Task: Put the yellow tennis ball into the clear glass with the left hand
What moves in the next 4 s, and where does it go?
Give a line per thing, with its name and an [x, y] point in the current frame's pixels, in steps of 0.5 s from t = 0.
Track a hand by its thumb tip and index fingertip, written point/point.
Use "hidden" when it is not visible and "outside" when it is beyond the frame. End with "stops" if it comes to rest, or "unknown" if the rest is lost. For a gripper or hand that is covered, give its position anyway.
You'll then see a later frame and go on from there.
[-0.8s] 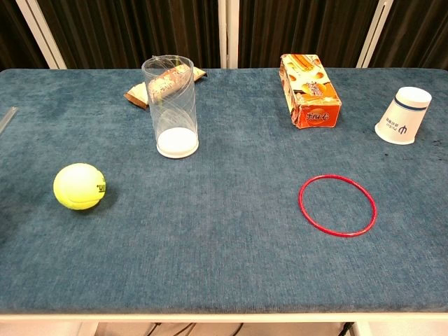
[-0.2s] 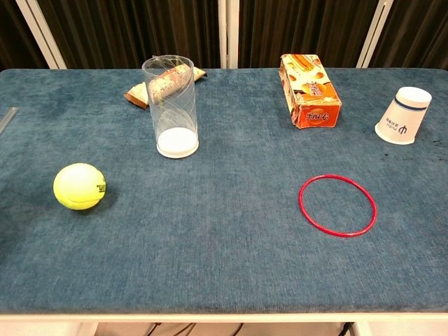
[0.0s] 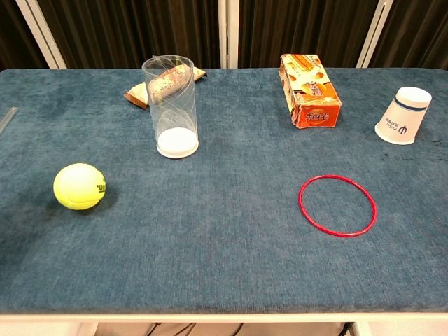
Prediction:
yellow tennis ball: [80, 186] [80, 186] [80, 186] [73, 174] [72, 106] [109, 25] [159, 49] [172, 115] [172, 132]
left robot hand: outside outside [68, 226]/[112, 155] [78, 205]/[106, 159] [87, 130]/[103, 94] [127, 50]/[141, 11] [169, 64]/[187, 20] [169, 77]/[195, 10] outside

